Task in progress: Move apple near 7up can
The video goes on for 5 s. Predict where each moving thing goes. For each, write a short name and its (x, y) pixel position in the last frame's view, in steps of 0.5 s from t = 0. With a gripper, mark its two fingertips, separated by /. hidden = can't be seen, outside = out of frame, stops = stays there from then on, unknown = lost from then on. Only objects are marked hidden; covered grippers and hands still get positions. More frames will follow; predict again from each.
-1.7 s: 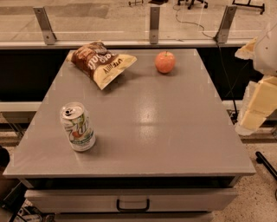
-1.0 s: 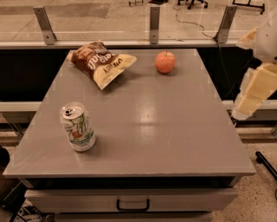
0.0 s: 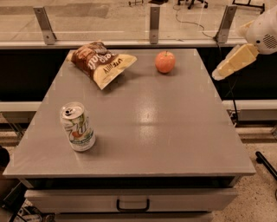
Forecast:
robot gripper with yellow fingers: (216, 76)/(237, 31) (198, 73)/(224, 38) (189, 71)/(217, 41) (183, 68)/(212, 42) (173, 69)/(203, 44) (165, 72)/(195, 46) (160, 72)/(188, 48) (156, 71)/(184, 50) (153, 71)/(177, 53) (152, 71)/(169, 57) (151, 69)/(162, 58)

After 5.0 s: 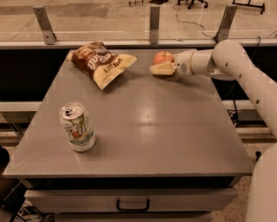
red apple: (164, 62) (163, 62) (164, 63) (167, 65) (170, 70) (169, 77) (163, 89) (155, 103) (144, 114) (130, 124) (124, 127)
robot gripper with yellow fingers: (151, 69)/(162, 58) (151, 69)/(161, 58) (153, 70)/(162, 59) (156, 74)/(165, 61) (159, 79)/(167, 65) (159, 88)/(167, 71) (153, 103)/(160, 82) (146, 119)/(150, 95) (136, 131)/(138, 105) (123, 142)/(124, 114) (117, 145)/(119, 117)

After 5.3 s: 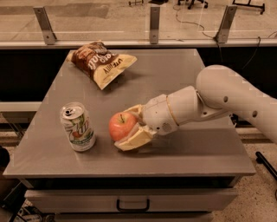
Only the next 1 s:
robot gripper with yellow fingers: (117, 145)/(118, 117) (117, 148)/(117, 116) (119, 157)/(117, 114)

